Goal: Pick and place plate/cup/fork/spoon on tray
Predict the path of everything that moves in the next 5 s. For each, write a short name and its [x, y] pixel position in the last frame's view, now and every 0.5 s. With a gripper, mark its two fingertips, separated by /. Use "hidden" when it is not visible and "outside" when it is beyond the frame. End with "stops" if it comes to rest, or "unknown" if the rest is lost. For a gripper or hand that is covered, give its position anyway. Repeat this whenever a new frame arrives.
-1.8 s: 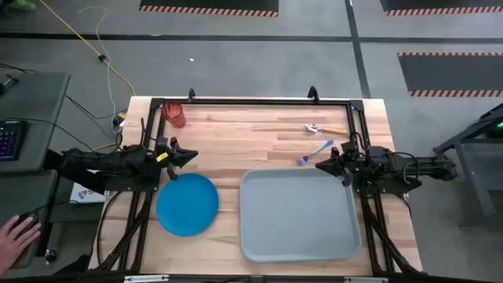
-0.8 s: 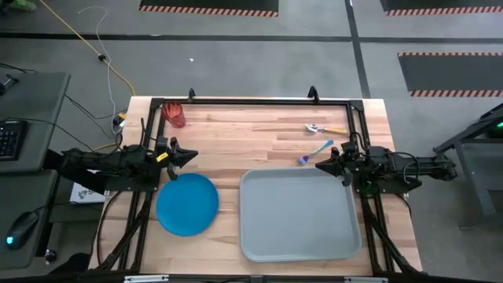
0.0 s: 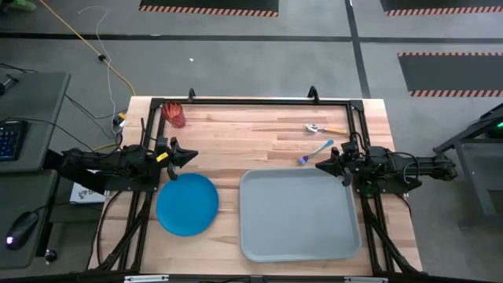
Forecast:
robot's left gripper: [198, 153]/[198, 153] [198, 153]/[198, 153] [198, 153]/[198, 153] [198, 153]/[198, 153] [198, 153]/[198, 153] [198, 153]/[198, 153] [198, 153]/[198, 153] [198, 153]/[198, 153] [198, 153]/[198, 153] [188, 128]/[188, 130] [187, 97]/[196, 103]

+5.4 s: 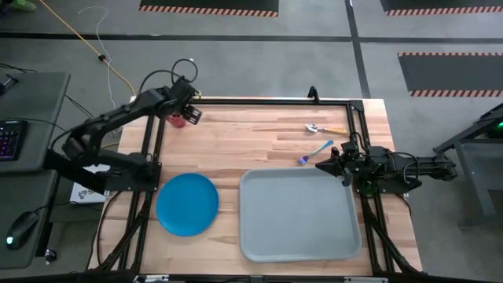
red translucent cup: [174, 115] [174, 115] [174, 115] [202, 125] [232, 148] [257, 191] [253, 184] [255, 185] stops
robot's left gripper: [178, 106]/[187, 111] [174, 111]/[182, 116] [175, 118]/[182, 122] [190, 115]/[191, 115] [242, 176]/[242, 176] [253, 201]/[253, 201] [245, 199]/[245, 199] [248, 198]/[248, 198] [252, 192]/[251, 194] [254, 192]/[250, 199] [252, 188]/[247, 197]

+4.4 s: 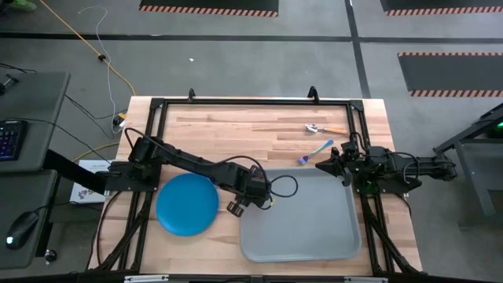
robot's left gripper: [254, 191]/[251, 198] [253, 189]/[248, 198] [244, 178]/[240, 189] [222, 164]/[222, 175] [234, 151]/[236, 162] [236, 146]/[236, 157] [235, 140]/[236, 151] stops
robot's right gripper: [316, 166]/[316, 166] [316, 166]/[316, 166] [316, 166]/[316, 166] [316, 166]/[316, 166] [316, 170]/[316, 170] [319, 151]/[319, 151] [310, 128]/[310, 127] [321, 129]/[329, 126] [321, 132]/[326, 126] [323, 133]/[326, 128] [325, 124]/[325, 124]

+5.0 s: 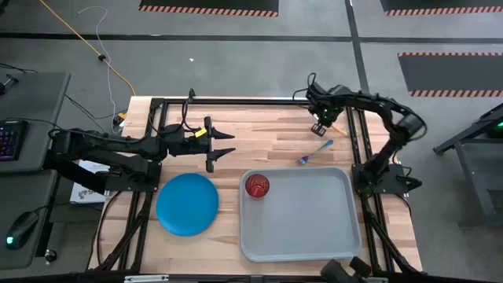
spoon with wooden handle: [329, 123] [325, 153] [340, 205] [343, 213] [342, 214] [339, 216] stops
robot's right gripper: [325, 124]/[325, 124] [321, 151]/[321, 151] [336, 202]/[337, 202] [343, 212]/[343, 212] [342, 212]/[342, 212] [336, 215]/[341, 215] [335, 216]/[343, 215] [299, 183]/[304, 181] [312, 153]/[318, 147] [315, 159]/[314, 150] [314, 160]/[313, 152]

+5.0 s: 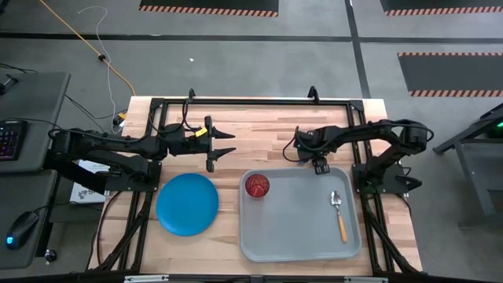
iridescent fork: [315, 153] [316, 153] [318, 164] [321, 175] [322, 207] [322, 221] [325, 224] stops
robot's right gripper: [314, 160]/[313, 152] [314, 156]/[314, 154] [314, 142]/[314, 142] [316, 165]/[317, 165] [320, 204]/[320, 204] [321, 219]/[321, 219] [327, 222]/[327, 222] [332, 223]/[333, 223] [330, 221]/[330, 221] [329, 222]/[331, 222] [328, 219]/[332, 218]

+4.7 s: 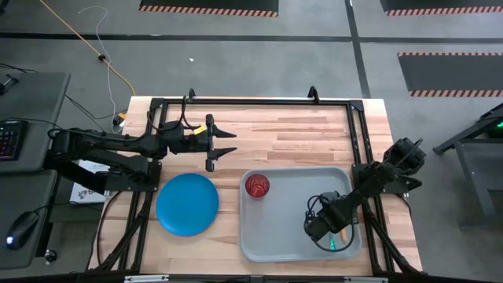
robot's left gripper: [237, 136]/[238, 147] [237, 136]/[238, 147] [237, 137]/[238, 148] [237, 140]/[237, 151] [221, 150]/[221, 160] [212, 176]/[208, 184] [212, 175]/[207, 183] [213, 174]/[208, 181] [211, 176]/[207, 184] [206, 181]/[202, 188] [205, 183]/[202, 187]
robot's right gripper: [328, 221]/[331, 221] [324, 215]/[332, 214] [299, 174]/[308, 170] [288, 150]/[296, 146] [286, 138]/[292, 132] stops

